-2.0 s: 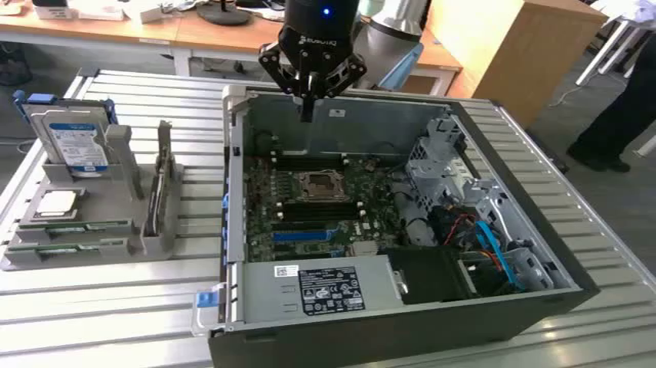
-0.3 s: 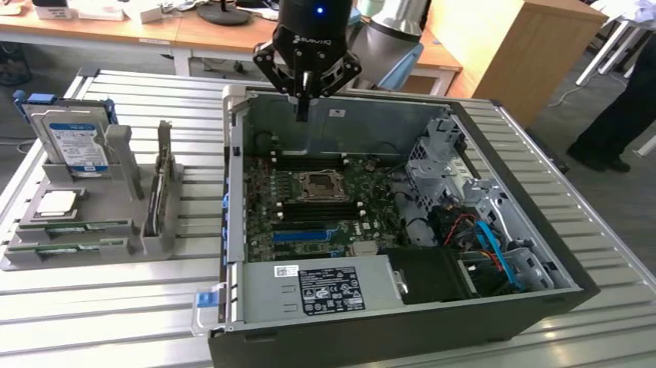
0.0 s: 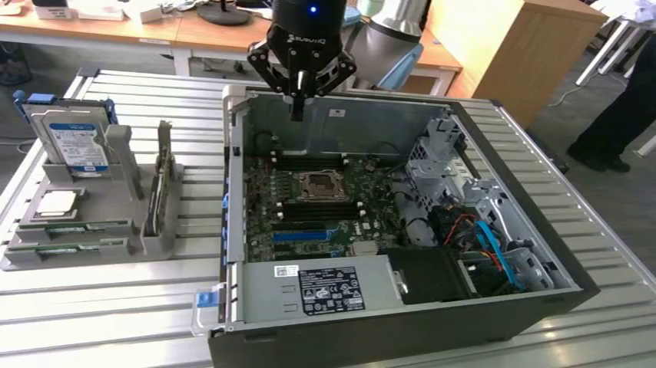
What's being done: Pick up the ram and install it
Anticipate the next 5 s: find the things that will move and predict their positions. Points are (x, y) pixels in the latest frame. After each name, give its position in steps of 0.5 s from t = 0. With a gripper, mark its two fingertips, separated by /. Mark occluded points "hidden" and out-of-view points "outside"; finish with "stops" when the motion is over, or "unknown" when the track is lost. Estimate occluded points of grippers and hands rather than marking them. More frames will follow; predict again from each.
black two-finger gripper: (294, 120)/(300, 120) (285, 118)/(291, 118) (275, 116)/(282, 116) (266, 114)/(273, 114) (258, 112)/(264, 112) (250, 111)/(256, 111) (241, 110)/(247, 110) (233, 108)/(239, 108) (224, 107)/(230, 107) (215, 106)/(221, 106) (207, 104)/(213, 104)

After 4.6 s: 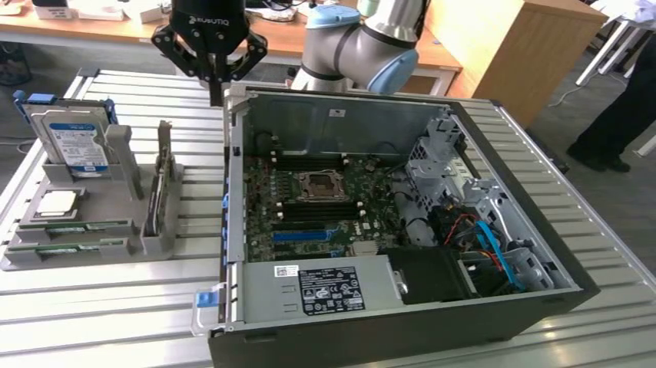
black two-finger gripper: (213, 105)/(219, 105) (205, 104)/(212, 104) (196, 103)/(203, 103) (185, 102)/(192, 102) (174, 101)/(181, 101) (162, 100)/(169, 100) (150, 100)/(157, 100) (138, 99)/(145, 99) (126, 98)/(133, 98) (114, 98)/(121, 98) (101, 97)/(108, 97)

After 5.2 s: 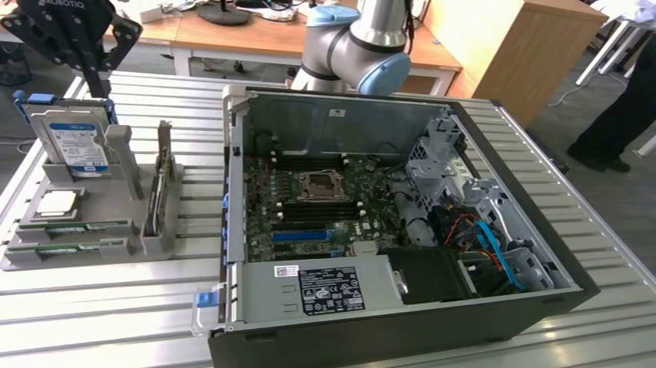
black two-finger gripper: (96, 97)/(104, 97) (83, 97)/(90, 97) (70, 96)/(77, 96) (61, 96)/(68, 96) (55, 96)/(63, 96) (55, 97)/(63, 97) (54, 98)/(61, 98) (52, 101)/(60, 101) (51, 103)/(58, 103) stops

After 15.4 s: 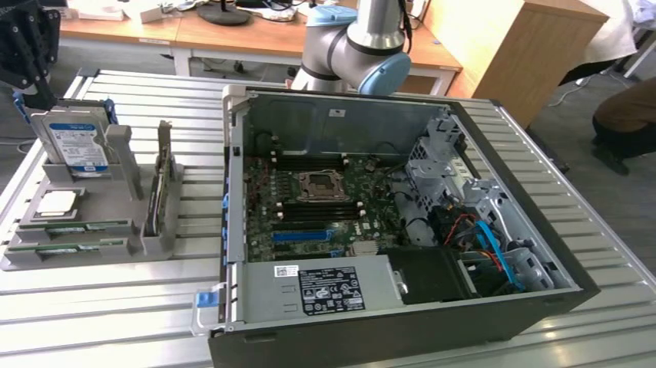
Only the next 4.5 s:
black two-finger gripper: (44, 105)/(44, 108) (42, 107)/(42, 110) (40, 109)/(39, 112) (38, 111)/(37, 114) (36, 112)/(35, 116) (36, 112)/(35, 116) (36, 112)/(35, 116) (34, 114)/(33, 117) (31, 116)/(30, 119) (28, 118)/(27, 121)

